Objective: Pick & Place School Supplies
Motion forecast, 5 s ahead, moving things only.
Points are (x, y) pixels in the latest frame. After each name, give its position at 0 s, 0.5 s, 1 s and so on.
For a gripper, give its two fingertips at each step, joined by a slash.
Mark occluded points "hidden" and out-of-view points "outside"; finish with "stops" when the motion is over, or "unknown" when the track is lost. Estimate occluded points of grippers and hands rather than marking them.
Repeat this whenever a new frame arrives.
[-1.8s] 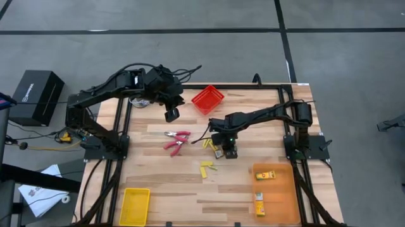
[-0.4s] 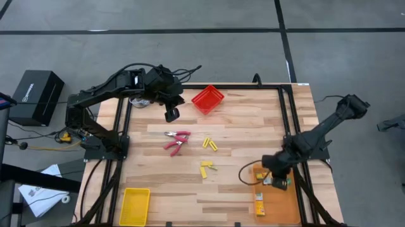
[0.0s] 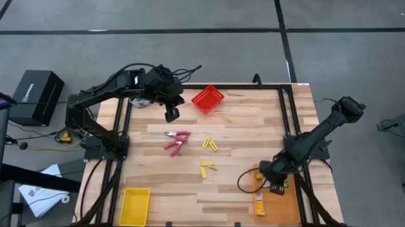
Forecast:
robot's left gripper: (183, 100)/(184, 101) (183, 100)/(184, 101) (197, 114)/(197, 117) (211, 140)/(210, 148) (216, 149)/(215, 157) (214, 156)/(213, 164) (218, 164)/(216, 171) (219, 157)/(217, 165) (211, 167)/(209, 174) (213, 165)/(211, 173) (214, 164)/(213, 171)
robot's right gripper: (273, 185)/(273, 183) (270, 185)/(271, 180) (249, 143)/(249, 140) (259, 113)/(259, 110) (269, 106)/(268, 103) stops

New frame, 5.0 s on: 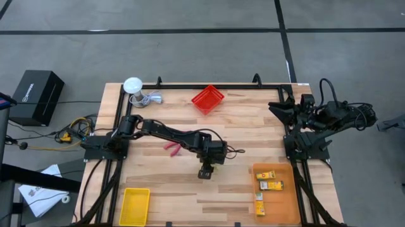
yellow-green eraser: (215, 166) (213, 165) hidden (214, 166) hidden hidden hidden hidden hidden hidden (137, 201)
robot's left gripper: (214, 164)/(213, 171) (216, 159)/(215, 166) (216, 162)/(215, 169) (214, 164)/(213, 172) (213, 170)/(213, 170) (221, 152)/(221, 152) (172, 172)/(172, 172) (139, 199)/(139, 200) (137, 201)/(138, 204) (136, 200)/(139, 206) (173, 166)/(174, 167)

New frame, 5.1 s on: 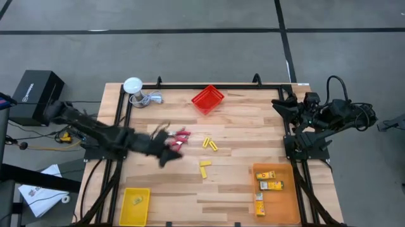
robot's left gripper: (184, 153)/(185, 154) (207, 136)/(207, 136) (207, 139)/(207, 139) (203, 140)/(203, 140) (207, 141)/(207, 141) (206, 141)/(206, 141) (205, 141)/(205, 141) (202, 141)/(202, 141) (202, 141)/(202, 141) (204, 145)/(204, 145) (205, 144)/(205, 144)

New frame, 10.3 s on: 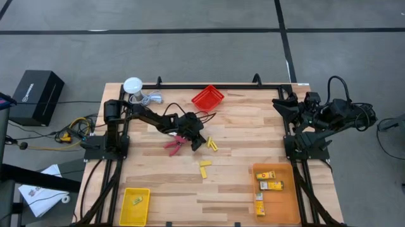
robot's left gripper: (203, 143)/(203, 143) (203, 138)/(203, 138) (205, 128)/(205, 129) (205, 125)/(206, 126) (234, 122)/(235, 123) (233, 107)/(233, 108) (226, 126)/(229, 129) (214, 140)/(218, 143) (204, 135)/(211, 138) (205, 127)/(211, 131) (192, 99)/(198, 102)
robot's right gripper: (273, 105)/(272, 101) (273, 105)/(272, 101) (273, 105)/(272, 101) (271, 106)/(271, 102) (275, 103)/(275, 99) (277, 101)/(277, 96) (278, 98)/(278, 94) (274, 102)/(275, 98) (273, 104)/(274, 99) (266, 120)/(267, 115) (245, 133)/(245, 127)

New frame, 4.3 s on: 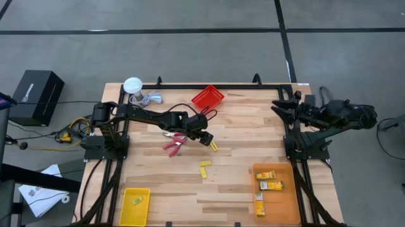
robot's left gripper: (202, 135)/(209, 138) (197, 104)/(203, 108) (192, 99)/(198, 104) (191, 98)/(197, 102) (175, 92)/(181, 97) (165, 86)/(170, 91) (167, 88)/(171, 93) stops
robot's right gripper: (270, 107)/(271, 103) (255, 129)/(256, 123) (230, 134)/(228, 128) (212, 133)/(214, 130) (216, 137)/(219, 134) (209, 131)/(215, 132) (210, 139)/(216, 140) (204, 140)/(210, 141) (207, 139)/(213, 140) stops

